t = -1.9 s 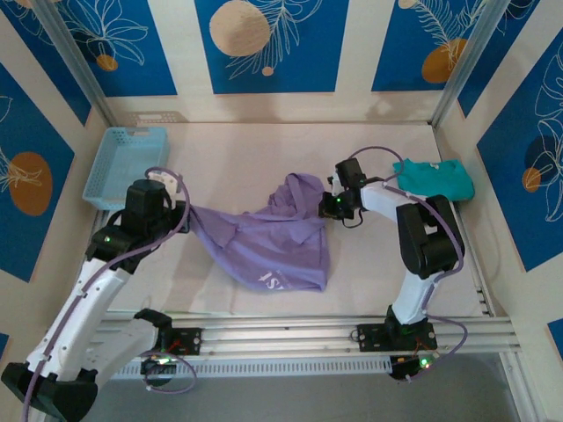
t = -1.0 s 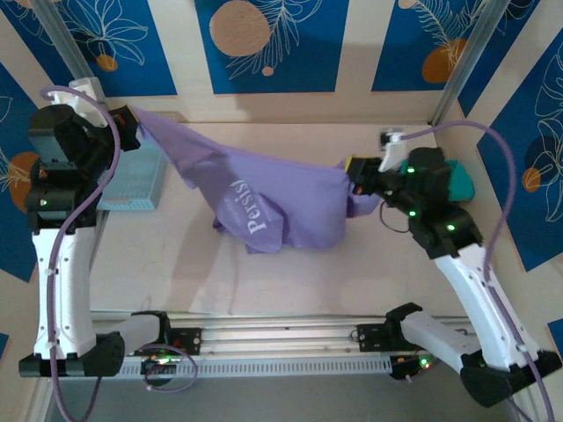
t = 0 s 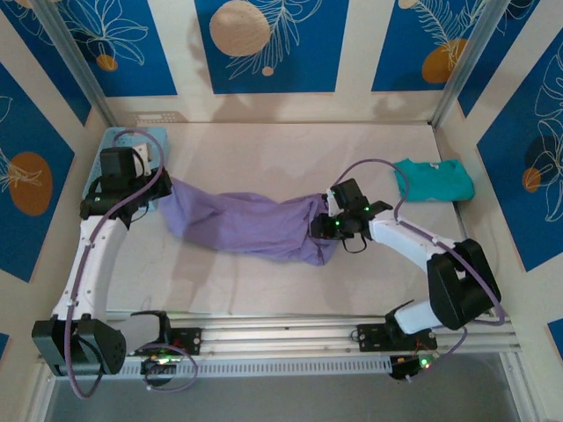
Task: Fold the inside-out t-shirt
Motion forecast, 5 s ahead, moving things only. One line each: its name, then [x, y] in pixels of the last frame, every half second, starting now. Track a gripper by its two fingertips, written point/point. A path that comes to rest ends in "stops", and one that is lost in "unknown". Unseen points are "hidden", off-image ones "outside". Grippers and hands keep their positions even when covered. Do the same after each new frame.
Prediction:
purple t-shirt: [249, 224] [249, 224] [247, 218] [245, 212] [244, 204] [244, 195] [252, 186] [254, 165] [235, 160] [255, 210] [271, 214]
robot's left gripper: [166, 178]/[166, 178] [167, 178]/[167, 178] [153, 152]/[153, 152] [112, 129]/[112, 129] [128, 144]/[128, 144] [10, 88]/[10, 88] [105, 74]/[105, 74] [88, 55]/[88, 55] outside [79, 22]/[79, 22] [180, 92]/[186, 90]
robot's right gripper: [314, 230]/[323, 230] [313, 224]/[316, 224] [364, 170]/[364, 170] [372, 170]/[372, 170] [365, 168]/[366, 168] [457, 125]/[458, 125] [413, 104]/[414, 104] [421, 87]/[421, 87] [507, 123]/[509, 122] [439, 84]/[440, 84] [363, 104]/[368, 104]

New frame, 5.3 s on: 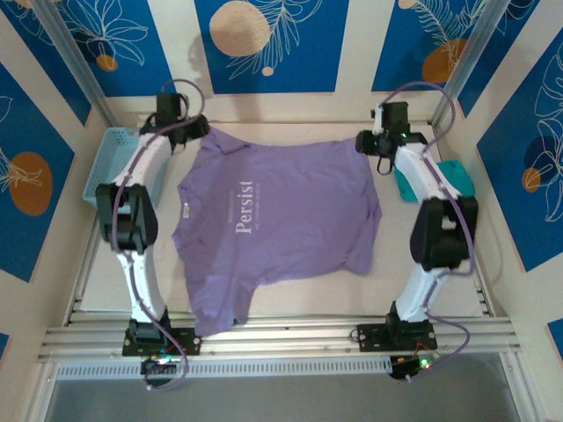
robot's left gripper: [190, 130]/[205, 126] [310, 238]/[319, 253] [322, 263]/[326, 273] [322, 268]/[322, 268] [311, 244]/[311, 244] [295, 238]/[295, 238] stops
robot's right gripper: [360, 142]/[373, 143] [347, 241]/[359, 244] [346, 260]/[357, 264] [351, 257]/[352, 257] [341, 223]/[342, 223] [344, 203]/[344, 203] [350, 209]/[360, 210] [338, 219]/[349, 223] [337, 219]/[347, 223] [354, 215]/[354, 215] [347, 213]/[353, 217]

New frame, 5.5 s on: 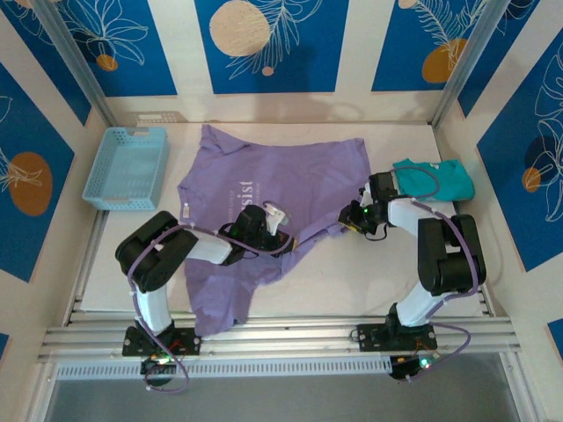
purple t-shirt: [266, 212] [266, 212] [266, 211] [266, 211] [267, 212] [269, 212] [271, 210] [272, 206] [274, 202] [275, 198] [275, 197]
robot's left gripper: [296, 242]/[296, 242] [296, 242]/[296, 242] [300, 239]/[300, 239] [302, 236]/[302, 236] [301, 240]/[303, 241] [246, 237]/[262, 242] [234, 231]/[251, 229] [255, 193]/[271, 192] [197, 253]/[217, 251] [204, 277]/[220, 278] [213, 275]/[216, 275]
robot's right gripper: [341, 220]/[347, 224] [346, 219]/[349, 221] [356, 186]/[356, 186] [343, 195]/[344, 195] [351, 196]/[351, 196] [373, 194]/[373, 194] [377, 194]/[378, 194] [382, 193]/[383, 193] [377, 193]/[377, 193] stops

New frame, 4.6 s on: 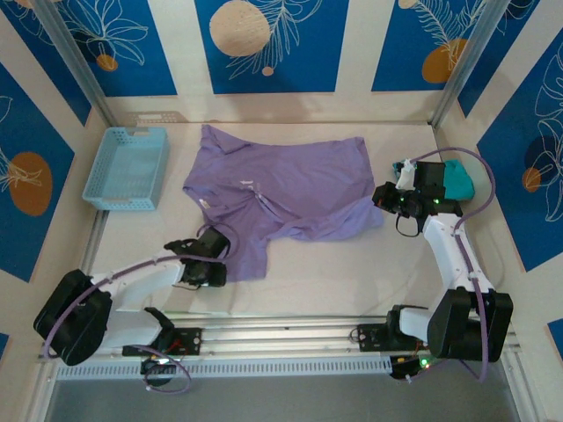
purple t-shirt: [275, 197] [275, 197] [276, 184] [264, 186] [276, 162] [277, 164] [257, 212] [260, 221] [275, 208] [278, 205] [278, 205]
robot's left gripper: [205, 278]/[219, 278] [213, 272]/[213, 272] [192, 196]/[192, 196] [104, 121]/[104, 121] [179, 104]/[179, 104] [89, 89]/[89, 89] [10, 105]/[10, 105] [185, 93]/[185, 93] [208, 126]/[224, 124] [202, 177]/[220, 168] [211, 243]/[231, 238]
robot's right gripper: [375, 194]/[375, 195] [375, 195]/[375, 195] [388, 174]/[388, 174] [431, 140]/[432, 140] [393, 117]/[394, 117] [440, 103]/[440, 103] [496, 139]/[497, 139] [415, 106]/[416, 106] [361, 136]/[370, 138] [366, 188]/[380, 193] [380, 242]/[392, 251]

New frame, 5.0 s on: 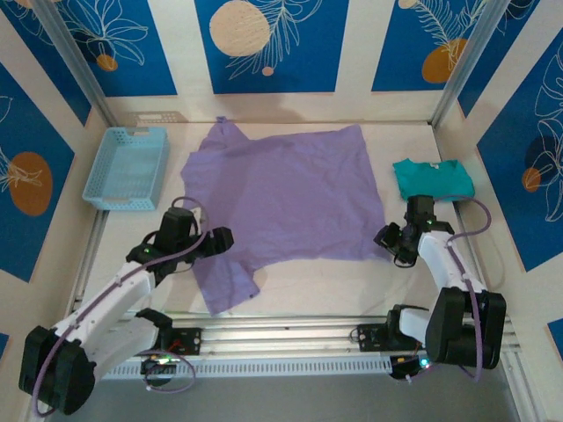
purple t-shirt: [278, 205] [278, 205] [278, 205] [278, 205] [278, 205] [278, 205] [277, 205] [277, 205] [279, 200] [280, 189] [279, 185]
robot's left gripper: [211, 243]/[231, 237] [205, 253]/[227, 249] [206, 260]/[228, 257] [205, 265]/[227, 263] [205, 266]/[227, 263] [204, 279]/[225, 277] [206, 302]/[221, 302] [212, 303]/[218, 303] [201, 277]/[201, 277] [190, 227]/[191, 227] [190, 205]/[190, 205]
robot's right gripper: [380, 242]/[392, 251] [379, 256]/[390, 266] [386, 245]/[392, 251] [385, 244]/[393, 252] [379, 250]/[387, 258] [383, 248]/[383, 248] [381, 240]/[381, 240] [380, 239]/[381, 239] [389, 236]/[390, 237] [389, 218]/[389, 219] [384, 205]/[384, 206]

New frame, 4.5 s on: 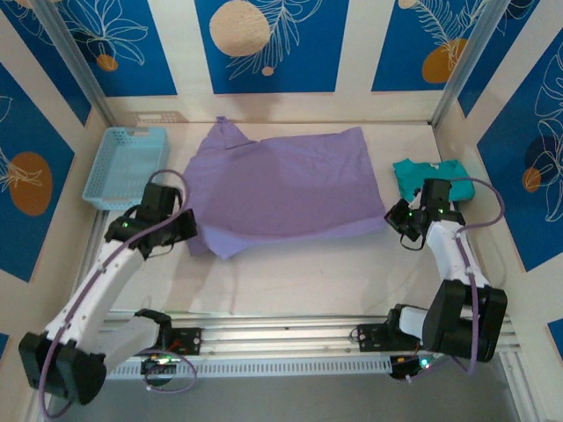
purple t-shirt: [280, 189] [279, 185] [278, 183] [278, 181] [278, 180] [279, 187] [282, 199] stops
robot's left gripper: [191, 226]/[191, 226] [190, 205]/[190, 205] [188, 192]/[188, 192] [184, 169]/[194, 164] [198, 209]/[211, 201] [202, 227]/[216, 219] [196, 247]/[211, 240] [195, 246]/[206, 238] [195, 248]/[205, 240] [195, 248]/[206, 240] [190, 247]/[204, 236]
robot's right gripper: [389, 218]/[389, 218] [384, 205]/[384, 206] [378, 195]/[378, 196] [367, 169]/[375, 175] [351, 196]/[360, 199] [358, 214]/[368, 216] [354, 224]/[367, 224] [242, 235]/[251, 221] [226, 242]/[232, 230] [236, 210]/[236, 210] [270, 188]/[280, 186]

